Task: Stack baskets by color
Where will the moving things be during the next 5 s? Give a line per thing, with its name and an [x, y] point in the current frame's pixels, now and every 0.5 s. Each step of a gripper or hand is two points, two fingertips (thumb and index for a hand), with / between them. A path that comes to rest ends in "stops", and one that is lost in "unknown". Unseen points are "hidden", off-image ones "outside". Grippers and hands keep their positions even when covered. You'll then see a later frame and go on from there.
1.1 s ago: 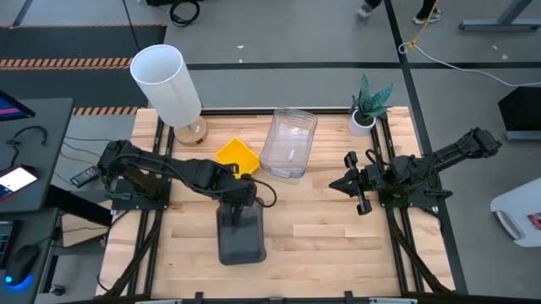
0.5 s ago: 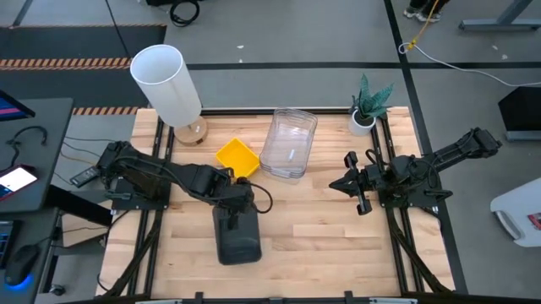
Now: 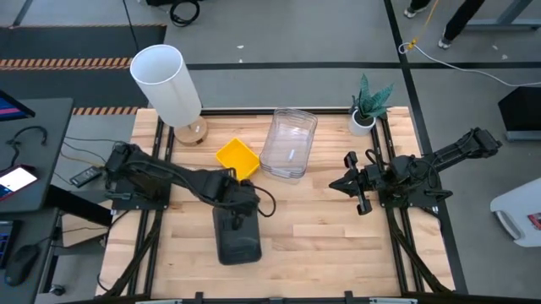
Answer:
robot's left gripper: [236, 196]/[237, 205] [236, 202]/[236, 203] [237, 207]/[237, 208] [237, 206]/[237, 213] [239, 200]/[238, 211] [241, 200]/[240, 209] [234, 199]/[233, 206] [224, 197]/[222, 203] [212, 189]/[211, 196] [209, 193]/[207, 200] [209, 196]/[207, 203]

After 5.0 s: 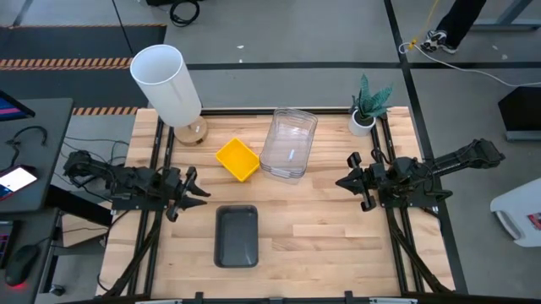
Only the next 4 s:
human hand: outside outside outside [0, 288]/[10, 269] [1, 270]/[17, 249] [1, 270]/[19, 250] stops

